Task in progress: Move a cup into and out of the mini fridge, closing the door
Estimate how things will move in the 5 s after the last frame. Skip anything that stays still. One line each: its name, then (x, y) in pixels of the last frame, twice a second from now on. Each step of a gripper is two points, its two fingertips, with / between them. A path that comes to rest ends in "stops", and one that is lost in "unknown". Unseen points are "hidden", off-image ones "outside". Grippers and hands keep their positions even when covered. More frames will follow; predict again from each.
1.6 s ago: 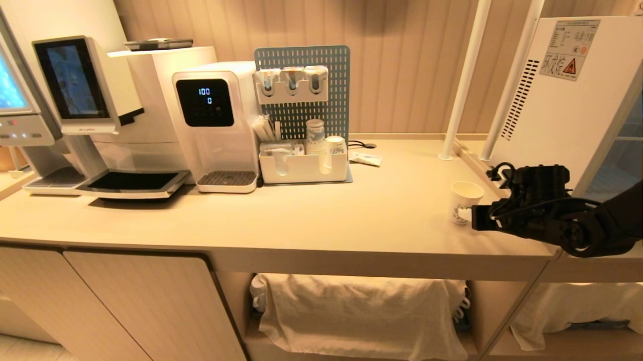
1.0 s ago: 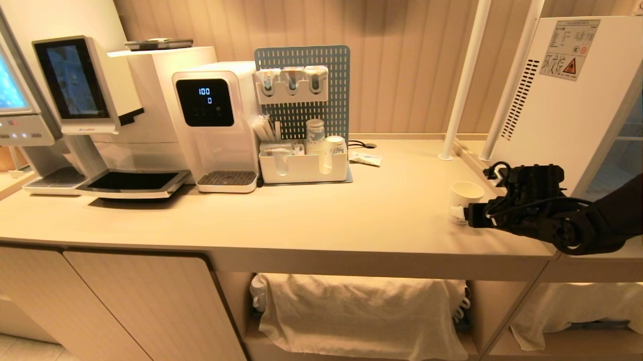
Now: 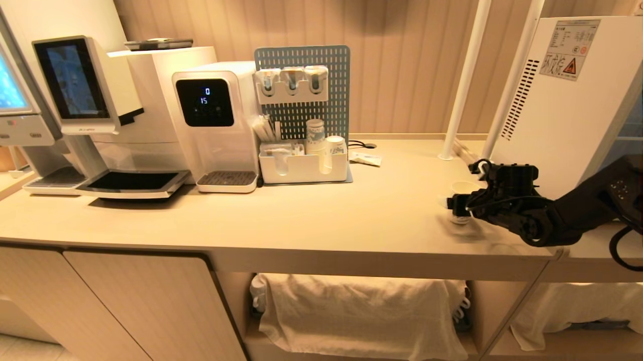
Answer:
white paper cup with blue print: (463, 204) (462, 202) (464, 199) (492, 196) (579, 239) hidden hidden hidden hidden hidden hidden
robot's right gripper: (440, 202)/(477, 201) (446, 203)/(469, 202) (452, 202)/(469, 201) (473, 198)/(493, 195) (543, 229)/(570, 223) outside outside outside stops

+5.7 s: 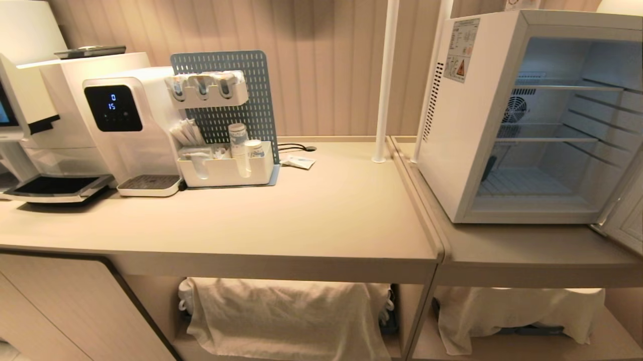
white paper cup with blue print: hidden hidden hidden hidden hidden (602, 252) (554, 227) (499, 195) (487, 185) (480, 180) (476, 175)
robot's right gripper: outside outside outside outside outside (637, 290)/outside (511, 216)/(532, 219) (479, 197)/(498, 198) (466, 188)/(483, 187) (463, 185)/(480, 184) (462, 176)/(480, 175)

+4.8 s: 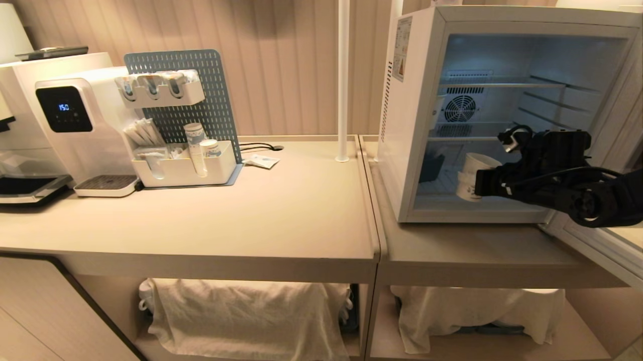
robot's right gripper: (461, 180)/(478, 180) (461, 172)/(478, 172) (457, 177)/(474, 175) (454, 179)/(472, 177) (446, 180)/(475, 176) (444, 183)/(477, 178) (451, 184)/(486, 177) (464, 192)/(500, 183) (475, 192)/(514, 182) (489, 202)/(532, 190) (513, 208)/(560, 196)

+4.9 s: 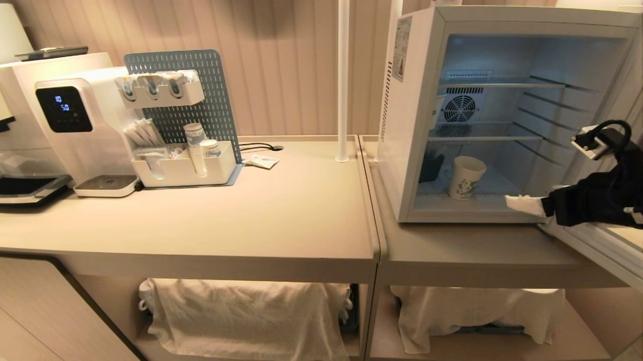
robot's right gripper: (507, 207)/(553, 195) (530, 216)/(582, 203) (561, 163)/(622, 149) (567, 118)/(631, 100) (576, 175)/(639, 158) (633, 231)/outside outside outside outside outside outside

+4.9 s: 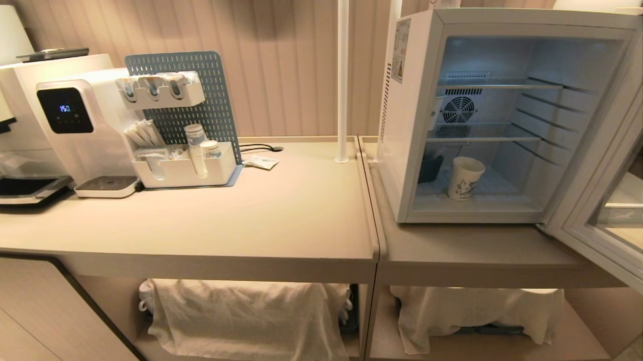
white paper cup with blue print: (466, 178) (466, 178) (466, 178) (462, 187) (460, 195) (459, 199) (458, 202) (457, 204) (456, 206) (462, 213) (470, 223)

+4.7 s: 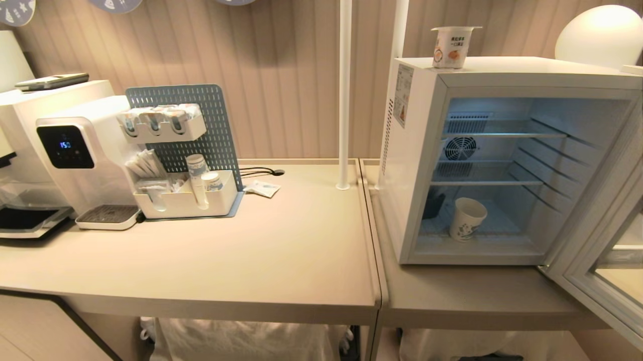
white paper cup with blue print: (466, 220) (473, 226) (478, 231) stops
robot's right gripper: outside outside outside outside outside (521, 34)/(522, 34) (481, 56)/(482, 56) (484, 59)/(485, 59) (492, 69)/(493, 69) (497, 66)/(498, 66) (482, 68)/(499, 67)

